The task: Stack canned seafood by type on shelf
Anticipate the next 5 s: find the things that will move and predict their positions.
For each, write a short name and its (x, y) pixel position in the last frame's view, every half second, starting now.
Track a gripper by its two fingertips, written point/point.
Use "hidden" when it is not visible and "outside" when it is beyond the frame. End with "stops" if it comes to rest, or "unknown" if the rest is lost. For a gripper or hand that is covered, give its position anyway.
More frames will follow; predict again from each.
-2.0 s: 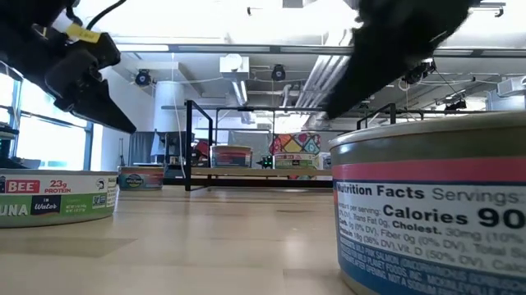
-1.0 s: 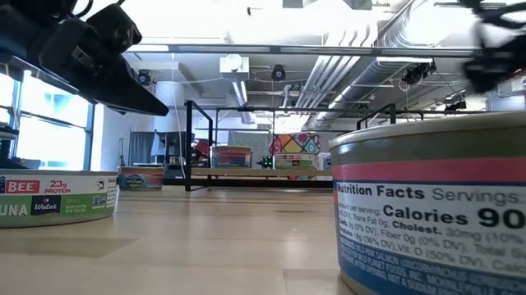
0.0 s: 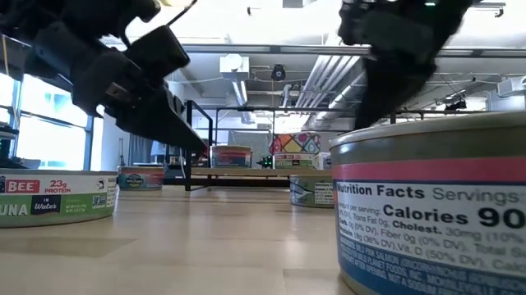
green-label tuna can: (325, 188) (319, 188) (312, 188) (306, 188) (302, 188) (298, 188) (298, 188) (302, 189) (313, 185) (315, 187) (308, 187)
robot's left gripper: (203, 150)/(203, 150) (241, 183)/(241, 183) (283, 191)/(283, 191) (272, 180)/(272, 180) (250, 174)/(250, 174) (252, 184)/(252, 184) (261, 186)/(261, 186) (260, 187)/(260, 187) (245, 198)/(245, 198) (256, 189)/(256, 189) (272, 176)/(272, 176)
robot's right gripper: (354, 132)/(357, 132) (361, 191)/(369, 180) (318, 195)/(328, 184) (320, 195)/(329, 188) (327, 178)/(337, 172) (331, 188)/(338, 180) (302, 205)/(305, 192) (313, 198)/(320, 188) (350, 141)/(360, 141) (351, 187)/(350, 179) (322, 197)/(322, 186)

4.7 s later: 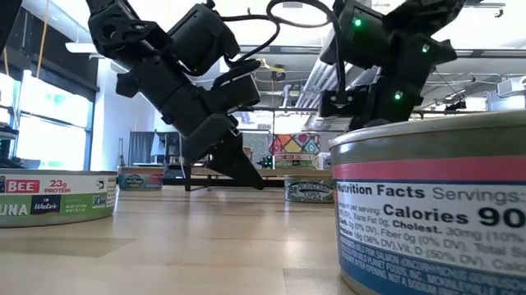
green-label tuna can: (315, 187) (304, 187) (293, 187) (298, 182) (326, 163) (344, 170) (346, 170) (347, 170) (346, 165) (345, 152) (343, 140)
robot's left gripper: (260, 186)/(260, 186) (272, 191)/(272, 191) (274, 193)/(274, 193) (240, 194)/(240, 194) (238, 195)/(238, 195) (243, 192)/(243, 192) stops
robot's right gripper: (351, 210)/(344, 195) (305, 188)/(309, 182) (298, 198)/(305, 194) (316, 199)/(321, 190) (345, 164)/(350, 157) (338, 148)/(354, 145) (348, 154)/(351, 147) (350, 156)/(348, 148) (343, 139)/(337, 131) (339, 167)/(330, 159) (343, 153)/(340, 149)

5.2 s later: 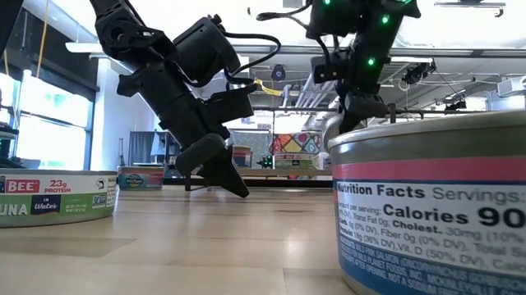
green-label tuna can: (343, 135) (347, 146) hidden hidden hidden hidden hidden hidden hidden hidden hidden
green and white Bumble Bee tuna can: (46, 198) (46, 198) (46, 198) (46, 198) (46, 198) (46, 198) (46, 198) (46, 198) (49, 198) (118, 195) (191, 192)
robot's left gripper: (244, 194)/(244, 194) (243, 194)/(243, 194) (244, 194)/(244, 194) (243, 194)/(243, 194) (243, 194)/(243, 194) (232, 197)/(232, 197) (180, 100)/(180, 100) (5, 58)/(5, 58) (26, 143)/(26, 143) (130, 175)/(130, 175) (224, 171)/(224, 171)
robot's right gripper: (342, 133)/(340, 127) (345, 148)/(345, 140) (347, 162)/(345, 147) (347, 157)/(346, 141) (341, 148)/(344, 134) (318, 136)/(325, 132) (228, 145)/(246, 147) (189, 122)/(209, 134) (189, 119)/(209, 132) (202, 99)/(223, 114) (279, 48)/(295, 61)

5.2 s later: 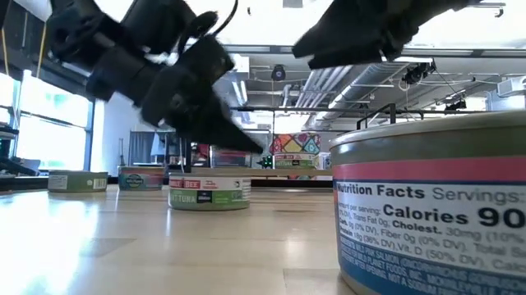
green and white Bumble Bee tuna can: (210, 192) (210, 192) (210, 192) (214, 192) (219, 192) (223, 187) (217, 174) (227, 149) (268, 114) (286, 107) (288, 119)
robot's left gripper: (257, 152)/(257, 152) (204, 114)/(204, 114) (215, 168)/(215, 168) (227, 163)/(227, 163) (226, 179)/(226, 179) (224, 191)/(224, 191) (218, 199)/(218, 199) (216, 198)/(216, 198) (185, 165)/(185, 165) (188, 150)/(188, 150) (189, 153)/(189, 153)
robot's right gripper: (294, 54)/(309, 66) (332, 142)/(340, 143) (261, 172)/(276, 174) (247, 159)/(262, 167) (242, 152)/(249, 150) (238, 201)/(229, 168) (225, 170)/(226, 142) (225, 173)/(225, 162) (289, 77)/(292, 72) (287, 115)/(289, 110) (293, 141)/(294, 136)

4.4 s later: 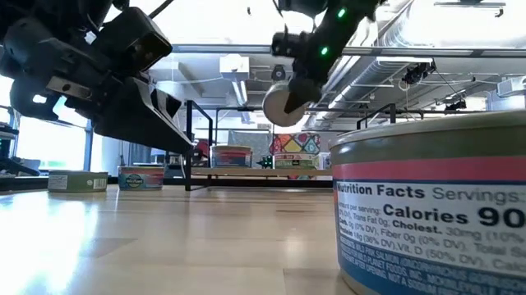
green and white Bumble Bee tuna can: (285, 104) (287, 117) (290, 129) (292, 142) (292, 143) (293, 144) (292, 149) stops
robot's right gripper: (287, 110)/(289, 105) (292, 140)/(293, 135) (292, 143)/(293, 136) (291, 145)/(292, 138) (292, 147)/(292, 137) (293, 146)/(293, 135) (292, 143)/(293, 131) (284, 131)/(286, 119) (266, 114)/(270, 113) (271, 43)/(279, 66) (288, 67)/(299, 87)

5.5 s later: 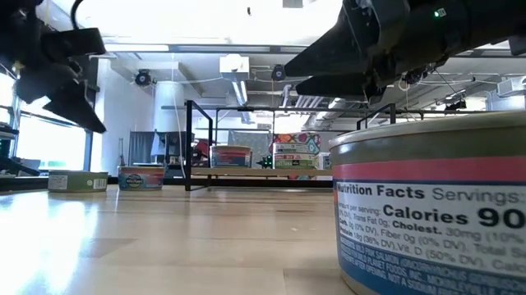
blue and pink salmon can: (141, 178) (141, 178) (141, 178) (151, 180) (163, 183) (175, 185) (185, 185) (183, 185) (191, 179) (200, 172) (205, 168)
robot's left gripper: (105, 130)/(105, 130) (126, 128)/(126, 128) (147, 154)/(147, 154) (141, 177)/(141, 177) (144, 175)/(144, 175) (196, 160)/(196, 160) (203, 158)/(203, 158) (189, 172)/(189, 172) (188, 165)/(188, 165) (179, 192)/(179, 192) (195, 177)/(195, 177)
robot's right gripper: (285, 73)/(296, 91) (284, 75)/(295, 91) (284, 76)/(295, 92) (284, 75)/(295, 92) (284, 73)/(293, 92) (283, 70)/(292, 89) (284, 72)/(293, 92) (250, 89)/(259, 101) (209, 93)/(223, 103) (230, 132)/(232, 116) (223, 131)/(223, 116)

